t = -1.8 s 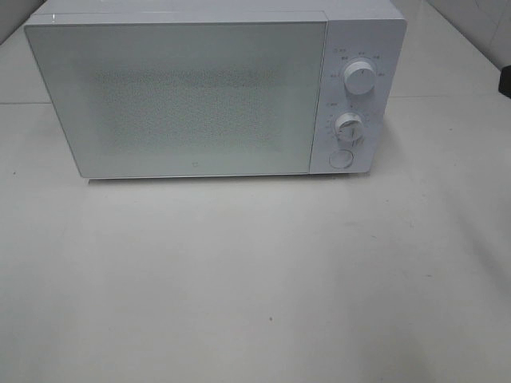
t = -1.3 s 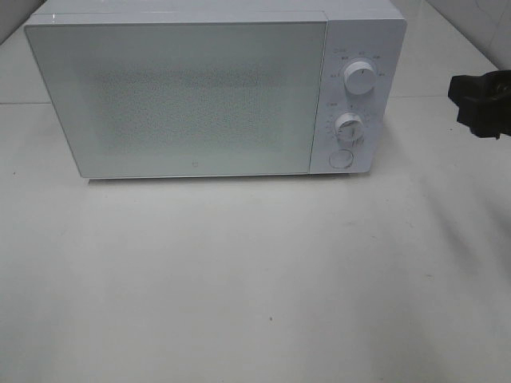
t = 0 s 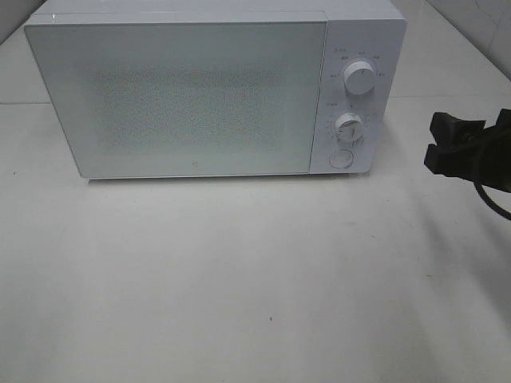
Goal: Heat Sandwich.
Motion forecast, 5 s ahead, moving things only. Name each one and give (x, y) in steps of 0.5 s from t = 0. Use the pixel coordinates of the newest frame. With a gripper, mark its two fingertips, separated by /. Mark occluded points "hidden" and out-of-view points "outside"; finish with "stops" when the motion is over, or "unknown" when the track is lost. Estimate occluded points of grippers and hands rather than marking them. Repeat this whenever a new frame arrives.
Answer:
black robot gripper: (434, 116)/(441, 114) (392, 142)/(398, 141) (350, 169)/(356, 168) (342, 172)/(347, 171) (351, 163)/(354, 166) (370, 159)/(371, 237) (365, 181)/(370, 226) (351, 176)/(356, 214) (342, 164)/(345, 196) (339, 153)/(341, 180) (339, 153)/(341, 179)

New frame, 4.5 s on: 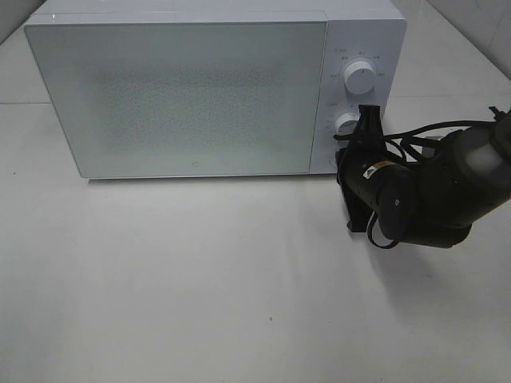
white microwave door: (184, 100) (184, 100) (184, 100) (184, 100) (162, 136) (119, 178) (110, 184) stops
black robot gripper: (339, 153)/(341, 180) (339, 153)/(341, 179) (338, 153)/(340, 179) (335, 153)/(337, 172) (335, 152)/(337, 171) (335, 152)/(336, 172) (335, 155)/(337, 173) (336, 159)/(338, 174) (335, 165)/(338, 178) (332, 174)/(336, 187) (328, 182)/(334, 196)

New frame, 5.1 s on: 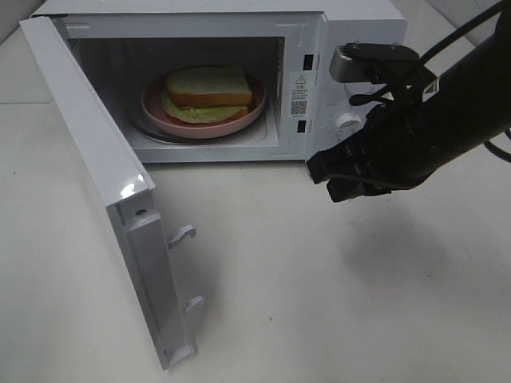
black robot gripper: (327, 184)/(334, 198) (341, 177)/(342, 193) (349, 157)/(355, 207) (352, 126)/(362, 218) (305, 100)/(317, 184) (270, 89)/(283, 166) (249, 89)/(260, 160) (232, 91)/(239, 156) (216, 93)/(223, 152) (215, 107)/(219, 140) (217, 119)/(218, 129)

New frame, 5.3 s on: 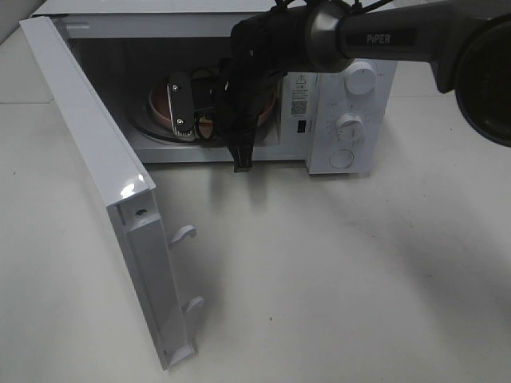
pink plate with sandwich: (212, 102) (212, 105) (211, 109) (215, 115) (229, 120) (242, 125) (261, 130) (293, 136) (346, 140) (400, 144) (461, 131)
black robot gripper: (219, 120)/(220, 128) (222, 123)/(224, 132) (229, 130)/(231, 138) (245, 135)/(248, 144) (267, 142)/(270, 151) (289, 149)/(292, 158) (317, 157)/(320, 167) (357, 165)/(361, 176) (418, 171)/(422, 181) (478, 176)/(482, 186) outside

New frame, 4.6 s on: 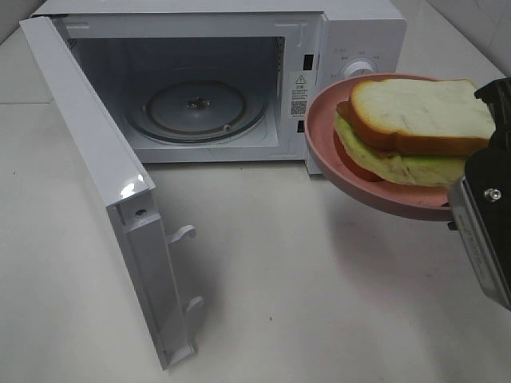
pink plate with sandwich: (410, 145) (474, 128) (500, 127) (507, 155) hidden hidden hidden hidden (506, 223) (504, 224) (501, 225)
black robot gripper: (490, 177)/(494, 188) outside outside outside (508, 180)/(505, 190) (505, 183)/(501, 193) (502, 187)/(498, 197) (496, 199)/(491, 209) (484, 221)/(479, 230) (477, 235)/(471, 245) (477, 237)/(465, 253)

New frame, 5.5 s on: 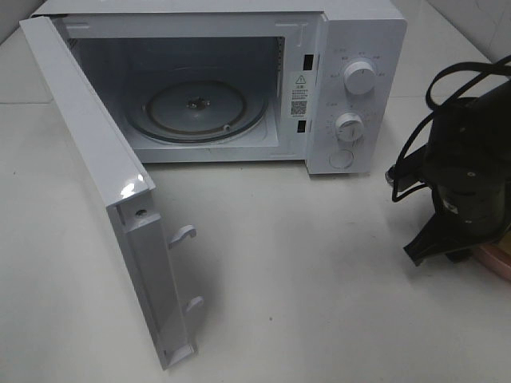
black robot gripper: (484, 224)/(457, 258) (492, 198)/(458, 236) outside outside outside outside outside outside outside outside outside

